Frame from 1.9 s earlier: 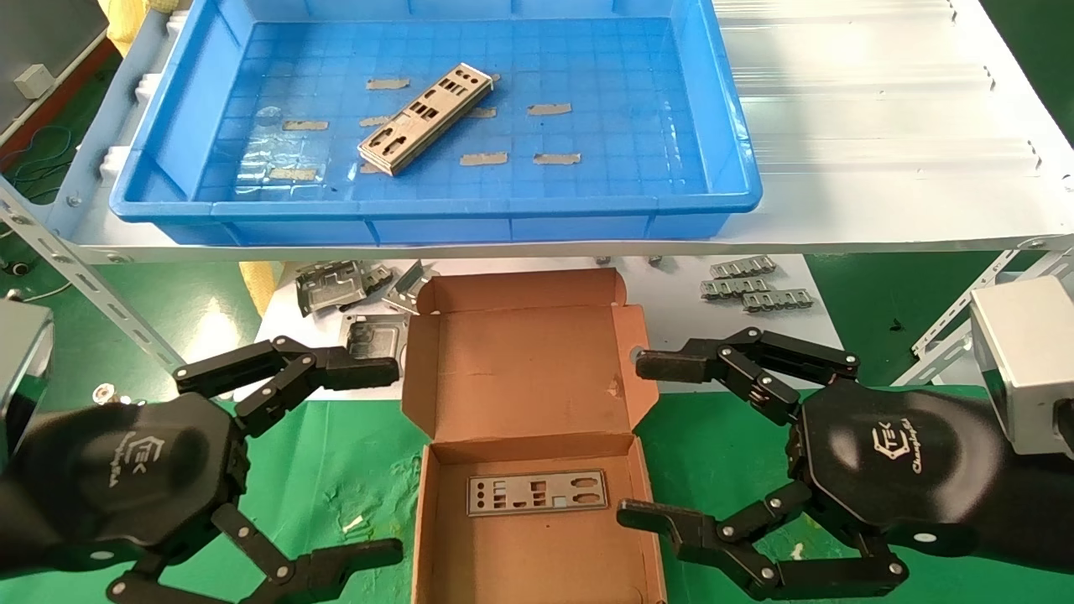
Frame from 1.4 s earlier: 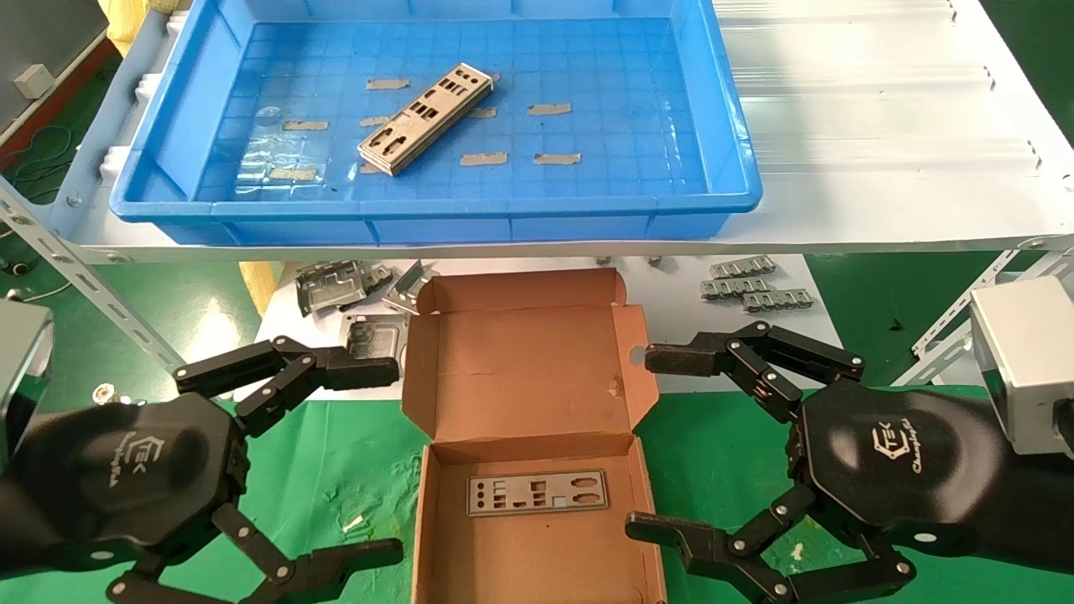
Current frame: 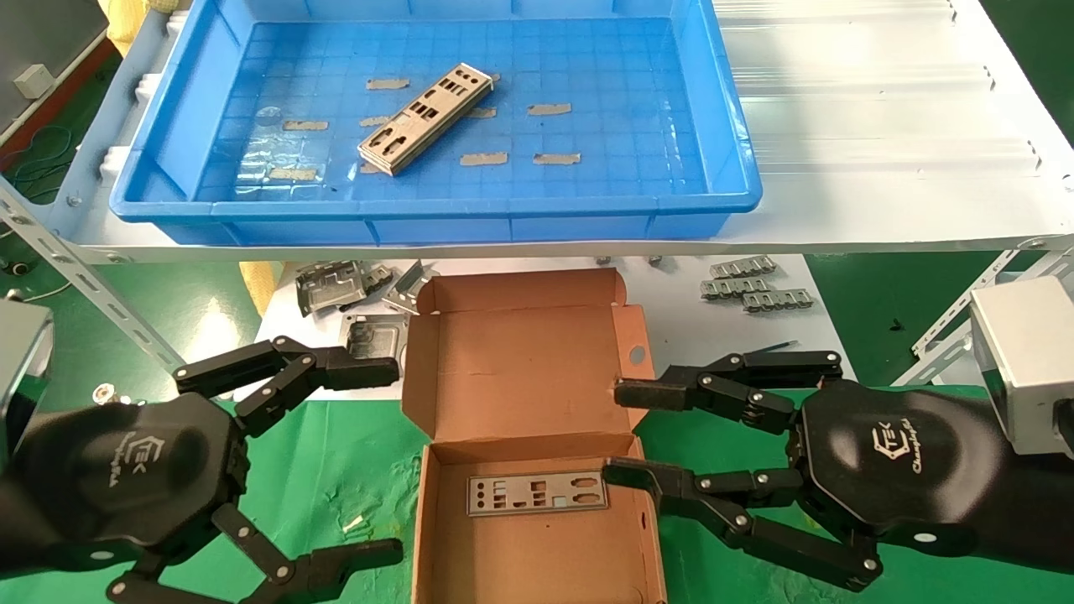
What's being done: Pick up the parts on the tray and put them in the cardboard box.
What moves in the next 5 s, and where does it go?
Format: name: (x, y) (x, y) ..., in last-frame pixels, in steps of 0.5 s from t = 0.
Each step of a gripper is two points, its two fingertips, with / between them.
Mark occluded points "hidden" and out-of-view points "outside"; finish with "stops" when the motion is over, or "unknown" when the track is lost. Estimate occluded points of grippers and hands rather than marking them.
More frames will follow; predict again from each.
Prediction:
robot's left gripper: (379, 525)/(378, 379) (380, 518)/(379, 373) (405, 223)/(371, 135) (467, 71)/(417, 23) (477, 88)/(426, 43) (469, 92)/(417, 51) (468, 94)/(420, 59) (463, 91)/(432, 68) stops
robot's right gripper: (611, 481)/(619, 389) (605, 446)/(608, 418) (605, 436)/(606, 427) (605, 436)/(606, 427) (605, 443)/(607, 421) (609, 473)/(615, 396) (624, 513)/(634, 369) (634, 529)/(643, 360) stops

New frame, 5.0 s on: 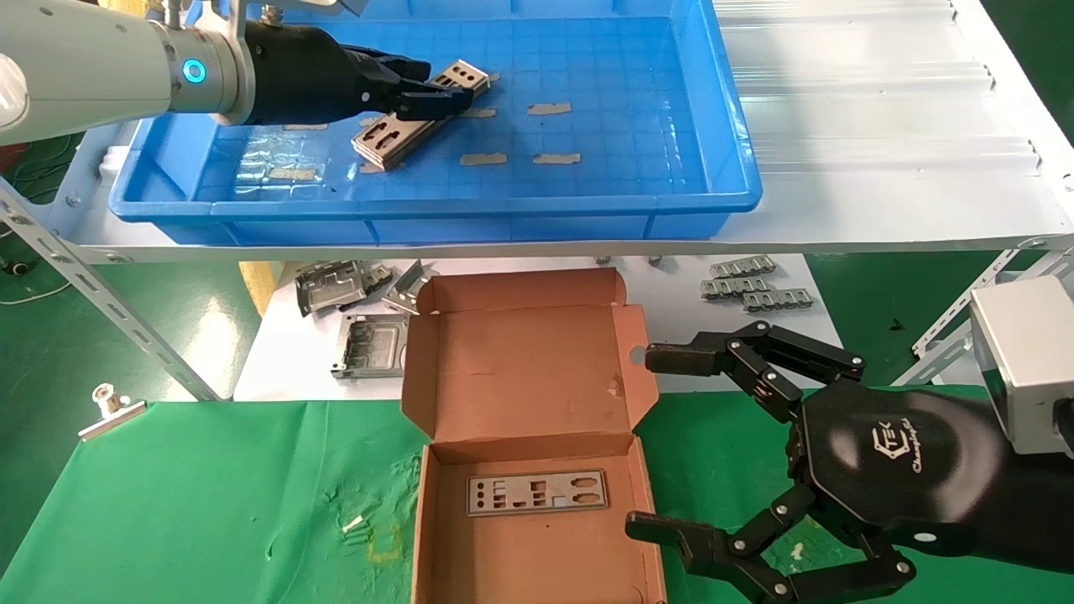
metal I/O shield plate: (421, 112) (421, 111) (416, 91) (416, 99) (417, 105) (417, 109) (417, 110) (419, 94) (425, 55) (473, 201) (530, 394)
robot's left gripper: (463, 88)/(431, 65) (461, 78)/(438, 62) (455, 61)/(435, 46) (455, 69)/(434, 55) (456, 77)/(436, 64) (460, 80)/(434, 63) (461, 80)/(436, 63) (457, 60)/(436, 46) (469, 13)/outside (502, 104)/(490, 79) (550, 363)/(545, 332)

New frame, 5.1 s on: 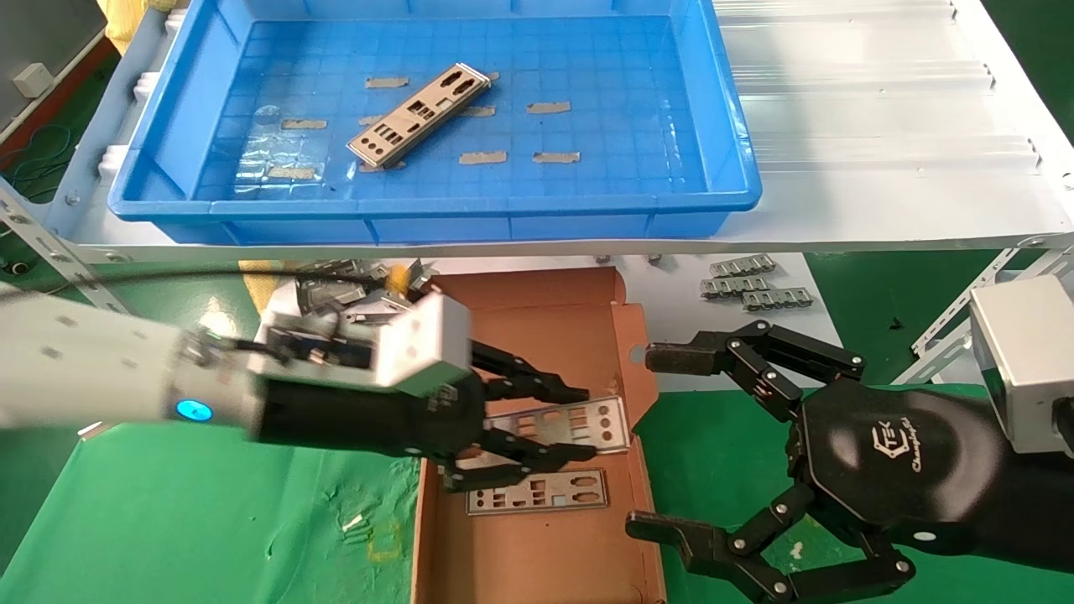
metal I/O shield plate: (542, 433) (541, 470) (537, 492) stops
robot's left gripper: (564, 399)/(559, 368) (577, 476)/(573, 447) (578, 503)/(574, 469) (582, 503)/(574, 441) (574, 511)/(562, 424) (544, 495)/(530, 401) (499, 482)/(485, 381) (446, 487)/(436, 371) (391, 520)/(388, 379) (373, 537)/(375, 386) (377, 533)/(378, 384)

